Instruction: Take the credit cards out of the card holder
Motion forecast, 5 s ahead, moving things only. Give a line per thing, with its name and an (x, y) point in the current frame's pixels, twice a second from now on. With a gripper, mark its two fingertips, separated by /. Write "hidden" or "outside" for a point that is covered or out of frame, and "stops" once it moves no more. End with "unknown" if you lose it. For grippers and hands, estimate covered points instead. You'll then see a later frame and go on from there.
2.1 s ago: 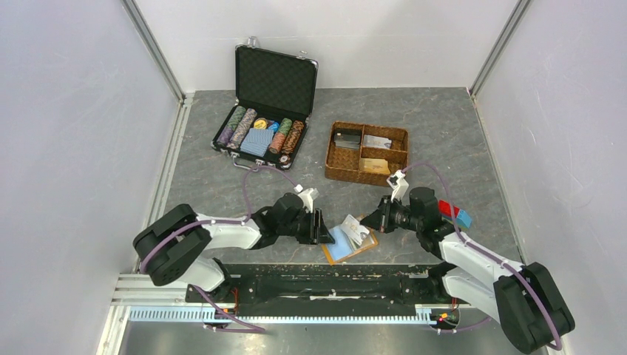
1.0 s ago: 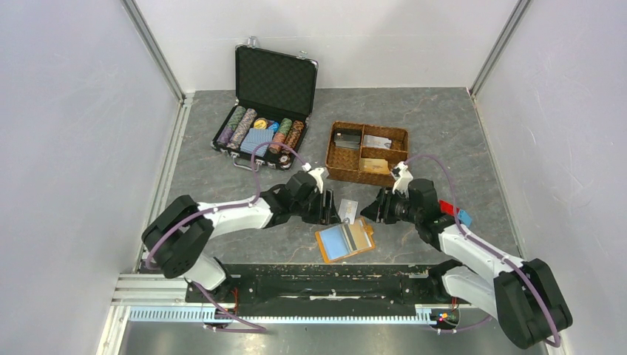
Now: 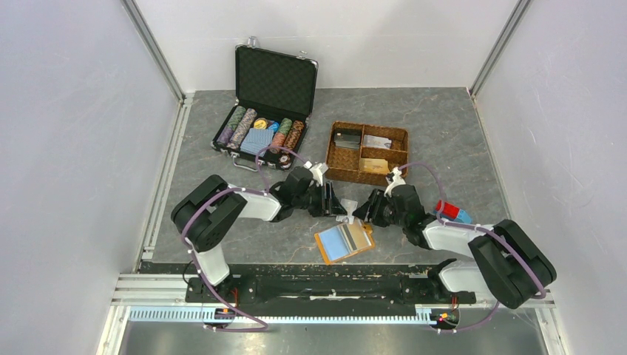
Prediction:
white credit card: (347, 211) (347, 212) (346, 211) (345, 207) (346, 202) (337, 221) (327, 240) (322, 243) (321, 232) (322, 215) (322, 197)
robot's left gripper: (338, 214)/(346, 213) (342, 218)/(347, 217) (344, 218)/(345, 218) (343, 215)/(343, 215) (345, 210)/(345, 210) (324, 210)/(332, 209) (317, 216)/(325, 218) (318, 228)/(322, 229) (319, 227)/(319, 227) (316, 200)/(316, 200) (311, 189)/(311, 189)
robot's right gripper: (354, 213)/(362, 215) (352, 212)/(358, 214) (349, 216)/(353, 218) (350, 208)/(356, 209) (350, 205)/(350, 205) (346, 220)/(346, 220) (332, 241)/(332, 241) (328, 242)/(328, 242) (327, 237)/(327, 232) (332, 214)/(334, 210) (334, 207)/(333, 207)

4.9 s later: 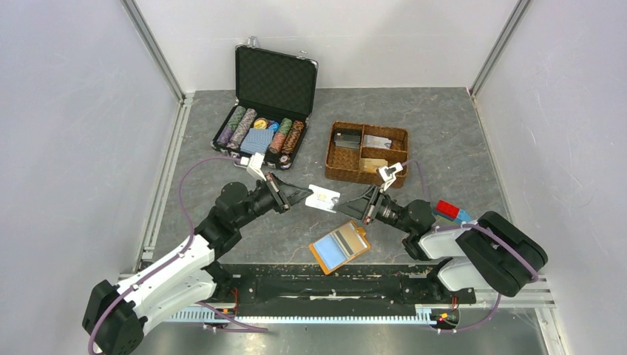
white credit card: (322, 198) (327, 191) (334, 182) (364, 152) (370, 136) (383, 134) (384, 130) (378, 133) stops
robot's left gripper: (312, 190)/(312, 190) (309, 189)/(309, 189) (299, 195)/(311, 189) (277, 182)/(300, 185) (262, 184)/(288, 188) stops
robot's right gripper: (333, 207)/(333, 207) (334, 206)/(334, 206) (346, 193)/(346, 193) (373, 159)/(373, 159) (380, 141)/(380, 141) (391, 140)/(391, 140) (393, 135)/(393, 135) (387, 138)/(387, 138) (382, 138)/(382, 138) stops

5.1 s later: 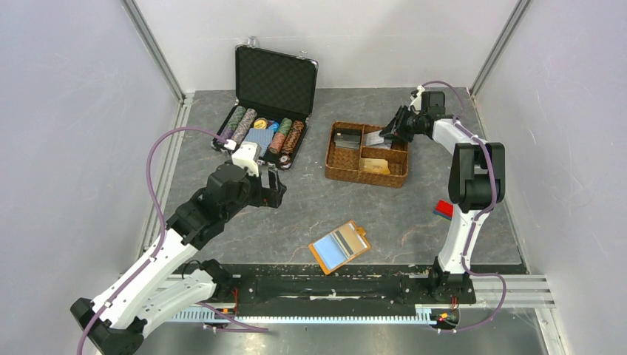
orange card holder: (340, 246) (340, 246) (340, 246) (340, 246) (340, 246) (341, 246) (345, 245) (349, 243) stops
robot's left gripper: (257, 181)/(284, 186) (257, 181)/(284, 186) (257, 182)/(284, 186) (275, 207)/(298, 209) (301, 232)/(318, 232) (309, 244)/(323, 244) (318, 247)/(328, 247) (325, 252)/(332, 252) stops
robot's right gripper: (382, 134)/(386, 136) (385, 133)/(390, 136) (386, 129)/(392, 132) (362, 199)/(370, 199) (346, 230)/(353, 226) (343, 234)/(351, 231) (349, 232)/(358, 230) (354, 231)/(363, 229) (358, 233)/(367, 230) stops

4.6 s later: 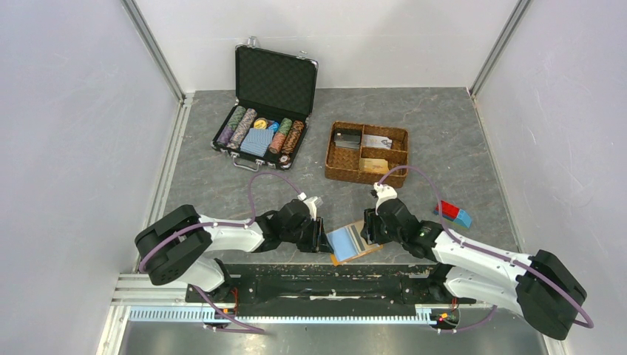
robot's right gripper: (362, 233)/(372, 230) (357, 234)/(367, 231) (356, 233)/(364, 230) (358, 232)/(364, 230) (353, 231)/(357, 229) (349, 233)/(353, 230) (361, 231)/(367, 229) (355, 223)/(360, 221) (348, 237)/(352, 236) stops

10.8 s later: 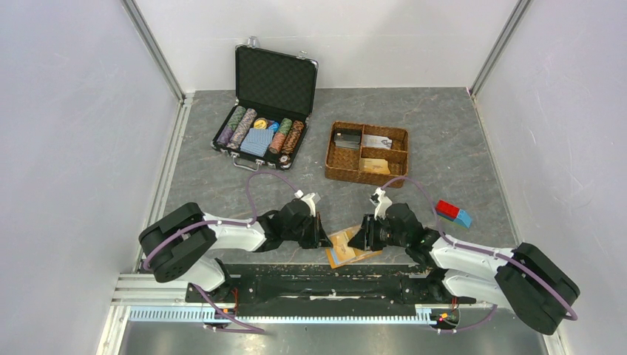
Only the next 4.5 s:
robot's right gripper: (348, 244)/(352, 243) (347, 245)/(350, 245) (349, 246)/(349, 246) (353, 239)/(353, 239) (353, 242)/(354, 242) (349, 247)/(351, 247) (348, 247)/(350, 247) (348, 243)/(348, 243) (353, 241)/(353, 241) (359, 237)/(359, 237)

